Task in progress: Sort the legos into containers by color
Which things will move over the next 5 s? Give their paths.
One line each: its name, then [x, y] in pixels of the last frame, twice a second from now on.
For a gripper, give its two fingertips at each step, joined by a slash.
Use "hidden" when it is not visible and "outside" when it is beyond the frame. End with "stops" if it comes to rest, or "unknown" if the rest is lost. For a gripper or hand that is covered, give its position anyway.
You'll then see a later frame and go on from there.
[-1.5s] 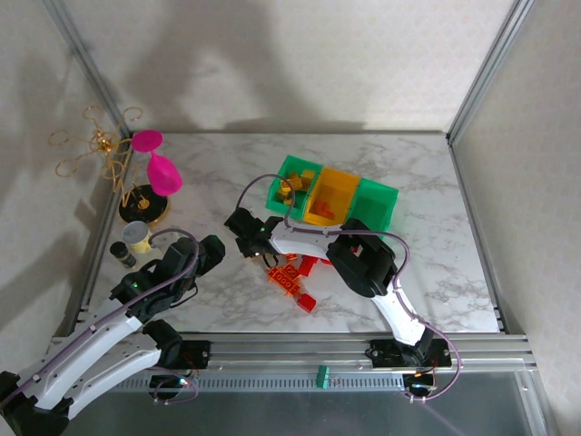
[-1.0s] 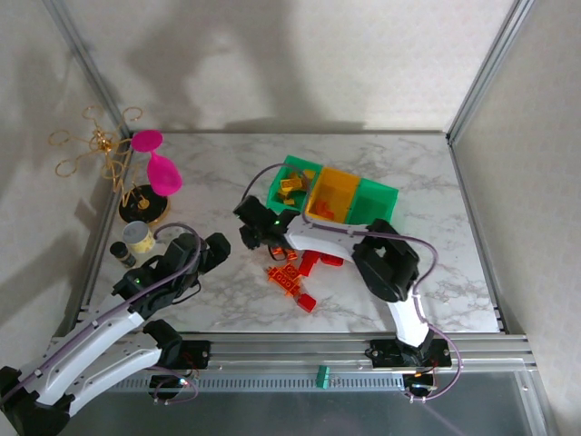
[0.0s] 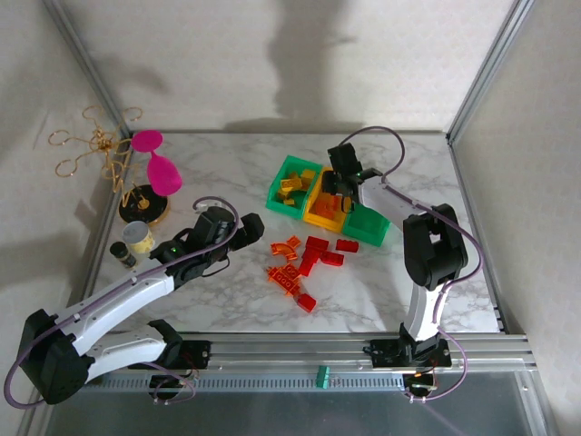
orange curved lego piece: [283, 251] [283, 251] [283, 251] [283, 251] [283, 251] [280, 243] [279, 232] hidden hidden hidden hidden
robot's left gripper: [228, 234]/[257, 221] [222, 233]/[250, 219] [204, 249]/[231, 233] [202, 251]/[229, 234] [202, 251]/[229, 234] [204, 251]/[231, 235] [223, 240]/[251, 227] [242, 231]/[271, 221] [245, 228]/[274, 218] [234, 233]/[263, 222] [223, 250]/[251, 236]
robot's right gripper: [329, 183]/[342, 184] [307, 188]/[326, 186] [277, 247]/[300, 236] [281, 255]/[299, 248] [283, 259]/[297, 254] [284, 255]/[292, 252] [295, 220]/[304, 219] [339, 200]/[347, 201] [331, 194]/[347, 195] [304, 212]/[323, 209] [285, 244]/[303, 237]

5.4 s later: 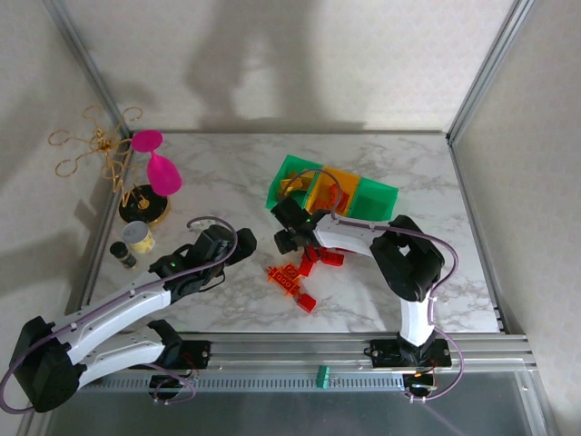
robot's left gripper: [220, 250]/[248, 236] [219, 251]/[248, 237] [219, 249]/[248, 235] [239, 233]/[267, 221] [246, 225]/[274, 214] [235, 234]/[263, 222] [220, 252]/[247, 237] stops
robot's right gripper: [284, 243]/[300, 237] [287, 242]/[296, 238] [286, 232]/[294, 228] [327, 191]/[338, 191] [322, 179]/[338, 179] [300, 220]/[318, 215] [290, 262]/[308, 253] [287, 270]/[302, 263] [285, 265]/[296, 260] [289, 262]/[295, 259] [290, 263]/[293, 262]

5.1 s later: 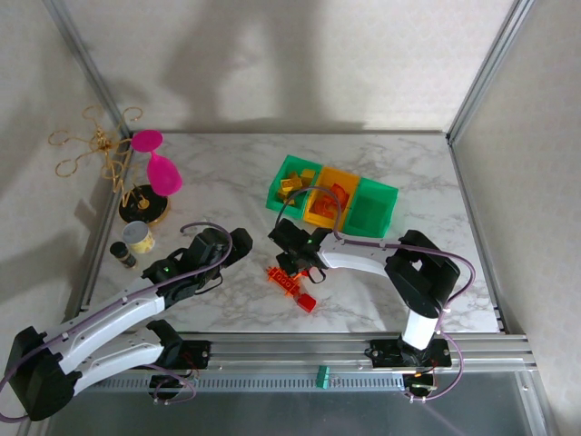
orange lego brick: [291, 271] [291, 271] [299, 248] [317, 210] [329, 187] hidden [327, 190] stops
long orange lego piece with pegs: [284, 282] [276, 281] [276, 281] [276, 281] [276, 281] [276, 281] [276, 281] [276, 281] [276, 280] [284, 263] [308, 231]
robot's left gripper: [218, 253]/[244, 236] [218, 253]/[244, 236] [225, 245]/[252, 229] [236, 233]/[264, 219] [238, 227]/[266, 213] [223, 249]/[250, 234] [210, 264]/[235, 247] [208, 265]/[234, 248] [208, 265]/[234, 248] [210, 261]/[236, 244] [229, 238]/[256, 223]
robot's right gripper: [289, 264]/[292, 263] [289, 264]/[289, 264] [301, 233]/[301, 233] [339, 178]/[339, 178] [325, 177]/[334, 177] [292, 239]/[307, 232] [273, 284]/[293, 271] [270, 286]/[288, 274] [272, 282]/[281, 276] [277, 247]/[285, 244] [330, 180]/[339, 181]

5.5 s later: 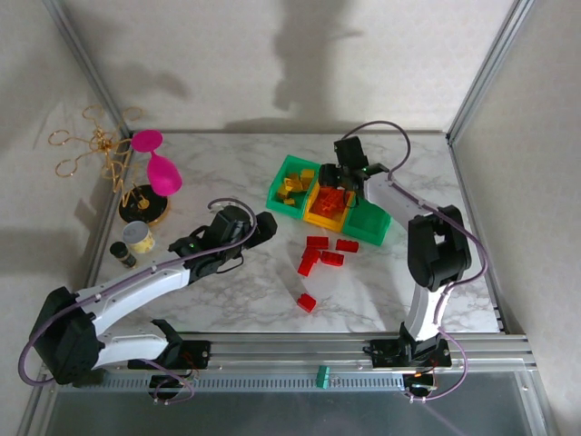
red rectangular lego brick: [347, 245] [347, 245] hidden hidden hidden hidden hidden hidden [368, 202] stops
robot's left gripper: [242, 233]/[270, 220] [245, 240]/[272, 229] [252, 249]/[280, 240] [256, 246]/[285, 237] [257, 244]/[286, 235] [259, 238]/[288, 229] [268, 231]/[298, 223] [269, 230]/[299, 223] [256, 238]/[285, 229] [247, 247]/[276, 236] [245, 248]/[274, 237]
robot's right gripper: [325, 176]/[341, 178] [330, 207]/[354, 209] [336, 245]/[365, 250] [335, 241]/[360, 245] [338, 241]/[357, 243] [348, 220]/[367, 224] [365, 199]/[383, 204] [364, 188]/[387, 194] [337, 229]/[364, 231] [323, 252]/[349, 255] [320, 258]/[344, 261]

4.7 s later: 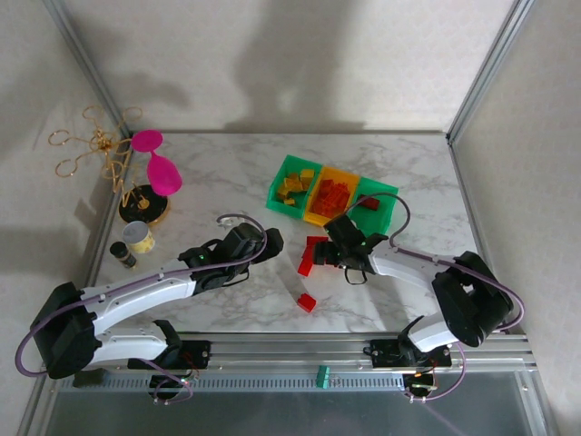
red rectangular lego brick: [332, 259] hidden hidden hidden hidden hidden [373, 212] [373, 212] [373, 212] hidden hidden
robot's left gripper: [246, 247]/[275, 236] [245, 248]/[274, 237] [244, 248]/[274, 237] [248, 243]/[277, 232] [260, 236]/[290, 226] [255, 237]/[285, 227] [242, 245]/[271, 234] [240, 249]/[269, 237] [240, 249]/[269, 237] [254, 236]/[284, 226] [272, 231]/[301, 223]
robot's right gripper: [319, 255]/[346, 258] [324, 261]/[347, 263] [329, 260]/[349, 261] [341, 235]/[359, 238] [361, 204]/[383, 209] [341, 207]/[367, 210] [305, 245]/[333, 246] [306, 244]/[329, 246] [305, 238]/[324, 238] [337, 209]/[356, 213] [362, 201]/[381, 205]

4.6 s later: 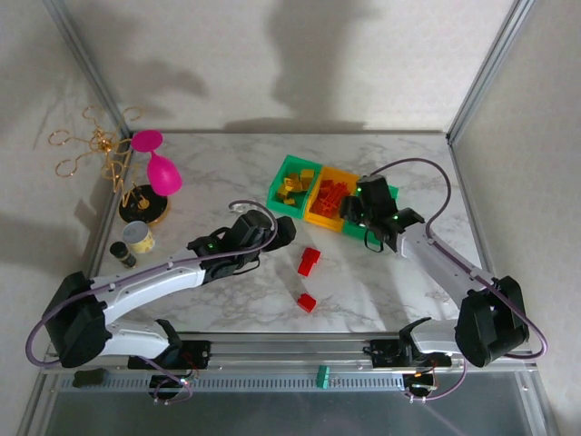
small red square lego brick: [311, 255] [311, 255] [311, 255] [311, 255] [311, 255] hidden hidden hidden hidden [363, 215] hidden
robot's left gripper: [259, 234]/[288, 224] [272, 230]/[301, 223] [273, 230]/[302, 223] [263, 231]/[292, 223] [244, 246]/[272, 234] [238, 250]/[266, 237] [236, 252]/[264, 238] [236, 252]/[264, 239] [244, 246]/[271, 233] [252, 242]/[280, 230] [259, 239]/[287, 228]
robot's right gripper: [347, 206]/[366, 210] [362, 199]/[383, 205] [362, 192]/[386, 198] [330, 211]/[358, 213] [302, 248]/[331, 247] [300, 253]/[325, 255] [304, 249]/[321, 253] [307, 247]/[319, 250] [326, 225]/[338, 229] [372, 198]/[386, 206] [353, 194]/[374, 201]

